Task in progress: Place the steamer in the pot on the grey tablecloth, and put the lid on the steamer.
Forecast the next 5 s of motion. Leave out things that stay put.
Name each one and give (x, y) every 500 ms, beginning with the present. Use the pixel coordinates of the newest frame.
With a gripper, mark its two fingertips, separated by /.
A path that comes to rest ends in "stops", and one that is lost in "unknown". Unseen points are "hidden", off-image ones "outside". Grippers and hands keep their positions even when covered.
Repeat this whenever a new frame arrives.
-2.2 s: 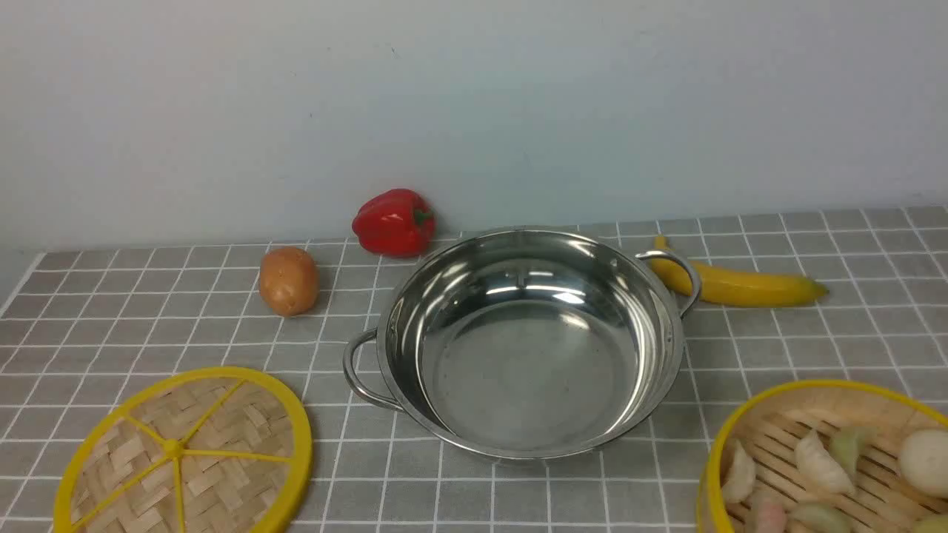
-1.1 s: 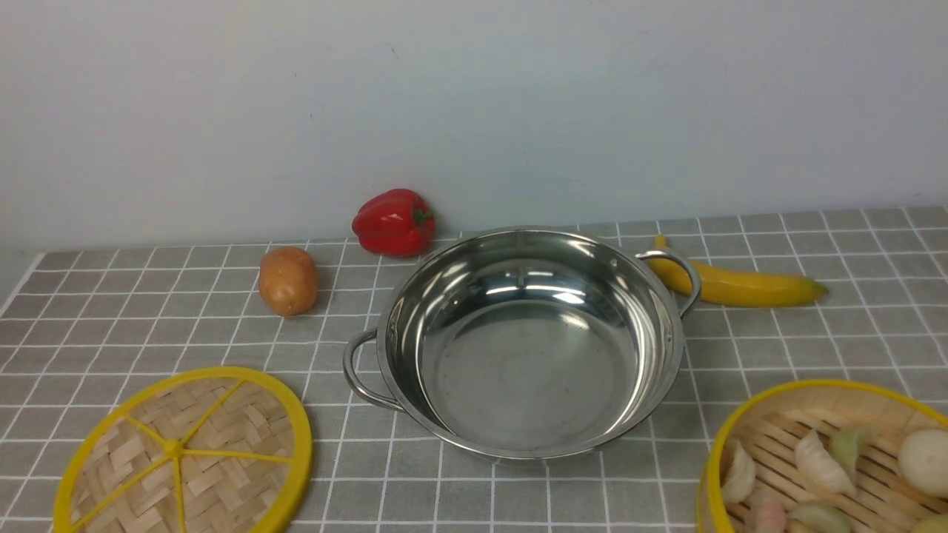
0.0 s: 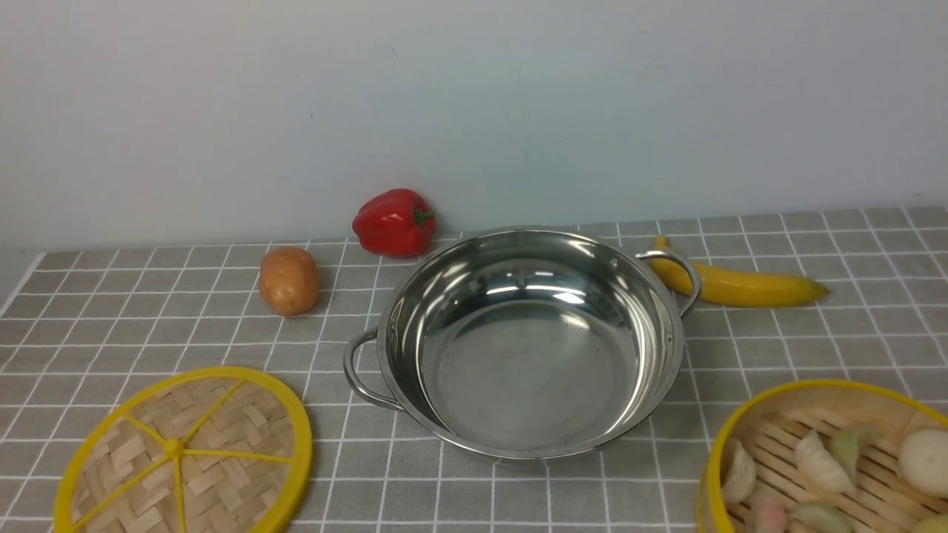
bamboo steamer with dumplings: (834, 489) (834, 489) (834, 489) (834, 489) (834, 489) (834, 489) (838, 484) (861, 452) (801, 326) (638, 236) (571, 284)
robot's right gripper: outside outside (830, 498)/(848, 472) outside outside outside outside outside (786, 422)/(792, 412) (569, 340)/(573, 331) (548, 366)/(550, 357)

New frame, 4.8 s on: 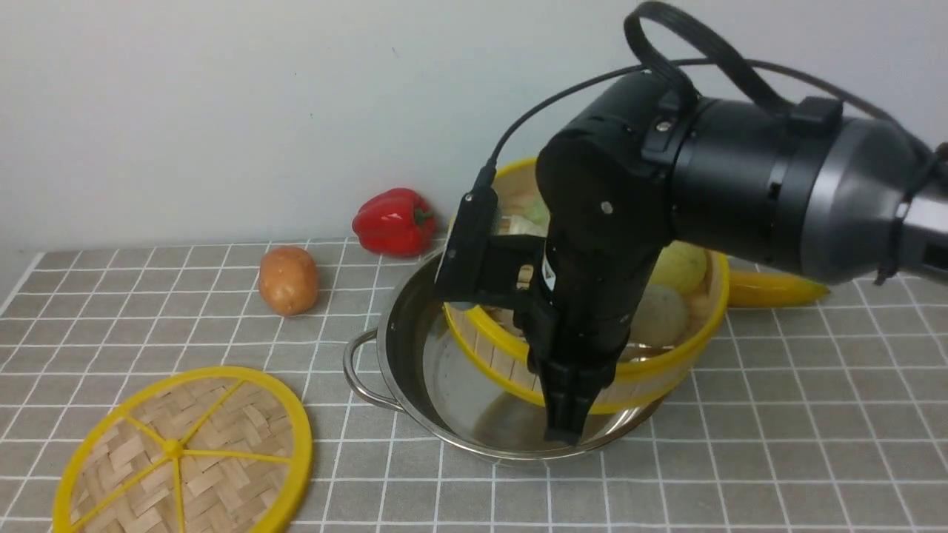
bamboo steamer with dumplings: (585, 284) (551, 282) (529, 302) (534, 328) (537, 327) (530, 338) (533, 337) (530, 341) stops
robot's right gripper: (563, 382)/(565, 372) (537, 385)/(538, 375) (545, 403)/(544, 394) (553, 426)/(552, 417) (541, 425)/(540, 416) (541, 440)/(540, 432) (542, 440)/(542, 431) (539, 442)/(539, 428) (555, 430)/(555, 384) (553, 387)/(559, 339) (561, 118)/(561, 118)

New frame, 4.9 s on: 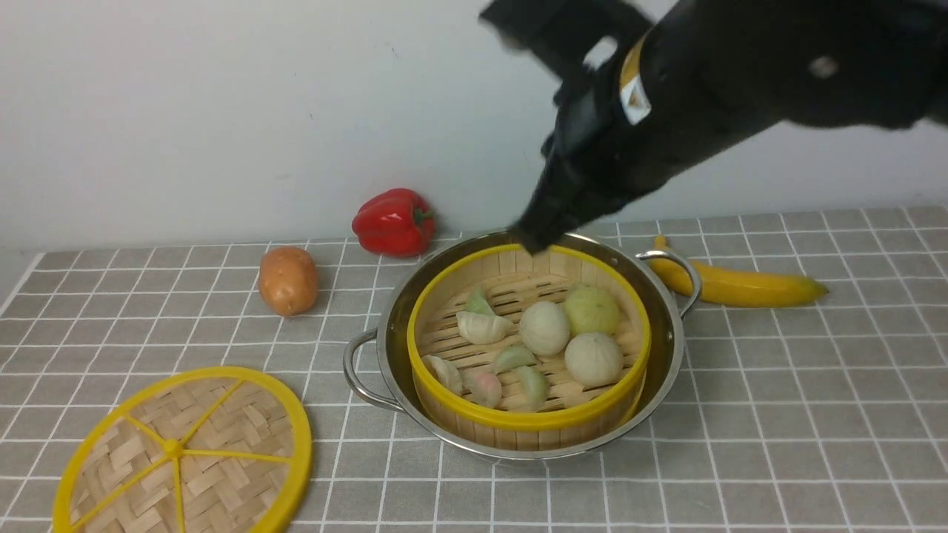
robot's left gripper: outside outside outside outside outside outside outside outside outside outside (113, 433)/(146, 433)
robot's right gripper: (566, 180)/(566, 180) (551, 24)/(553, 23) outside outside outside outside stops

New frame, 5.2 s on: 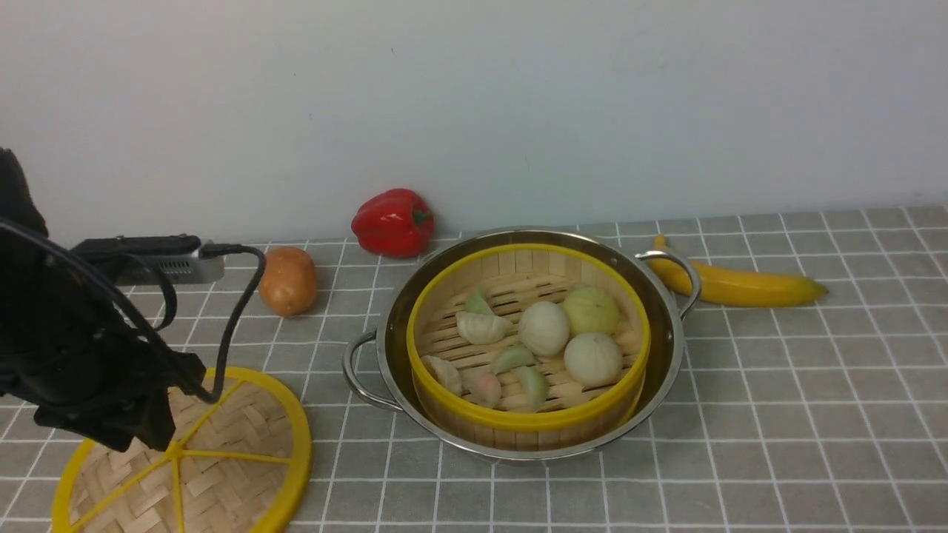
yellow-rimmed woven lid: (182, 460) (182, 460) (182, 460) (184, 460) (172, 448) (156, 405) (224, 247) (426, 239) (492, 276) (518, 309) (528, 294)
robot's left gripper: (129, 438)/(161, 438) (135, 443)/(163, 447) (160, 453)/(187, 457) (169, 456)/(182, 458) (161, 449)/(174, 451) (125, 406)/(140, 408) (176, 227)/(190, 230) (394, 213)/(404, 221) (465, 243)/(471, 254) (492, 280)/(497, 291) (502, 263)/(507, 275)

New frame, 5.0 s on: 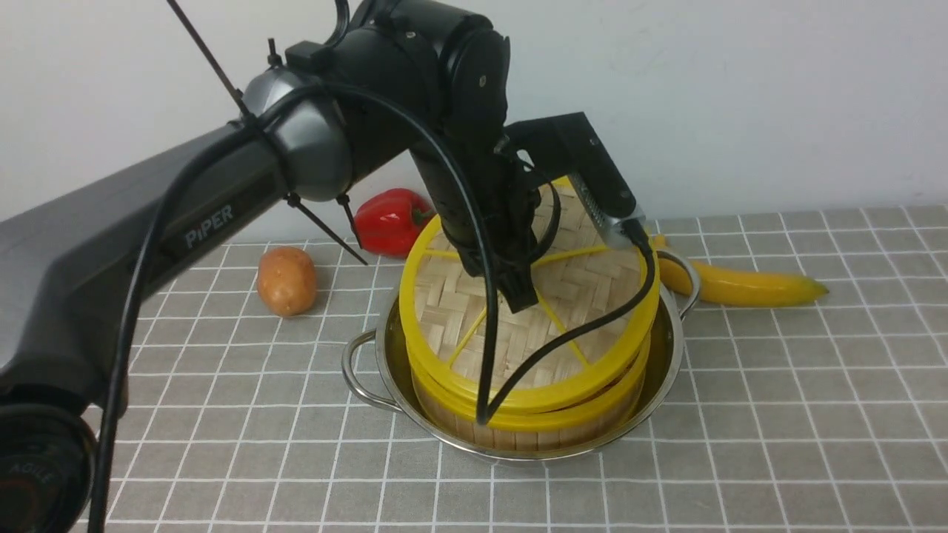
yellow-rimmed woven lid: (529, 293) (528, 299) (528, 305) (529, 306) (534, 304) (534, 312) (532, 312) (532, 311) (537, 316) (543, 321) (544, 321)
robot's left gripper: (502, 263)/(507, 275) (502, 265)/(507, 277) (504, 277)/(509, 289) (508, 274)/(513, 285) (516, 262)/(521, 274) (511, 253)/(525, 285) (540, 215)/(557, 245) (540, 200)/(561, 227) (507, 231)/(535, 249) (515, 248)/(545, 263) (526, 233)/(558, 247)

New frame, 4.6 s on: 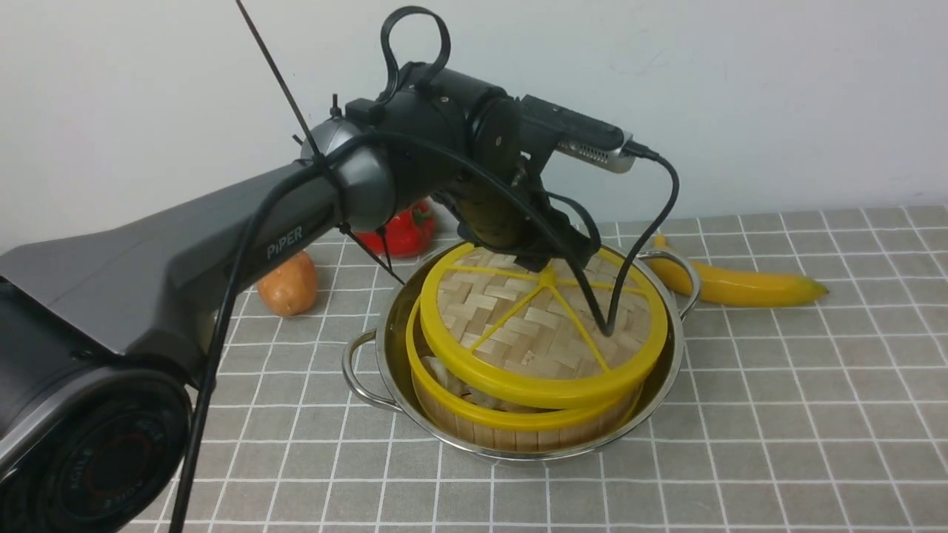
yellow-rimmed woven lid: (544, 321) (544, 321) (544, 321) (545, 318) (531, 332) (529, 334) (521, 331) (510, 326) (509, 326) (517, 331) (518, 332)
robot's left gripper: (517, 245)/(548, 260) (524, 238)/(556, 251) (544, 273)/(576, 286) (545, 273)/(556, 278) (526, 284)/(537, 290) (520, 289)/(531, 295) (512, 288)/(523, 294) (506, 282)/(517, 288) (503, 277)/(514, 283) (513, 277)/(524, 283) (513, 282)/(524, 288)

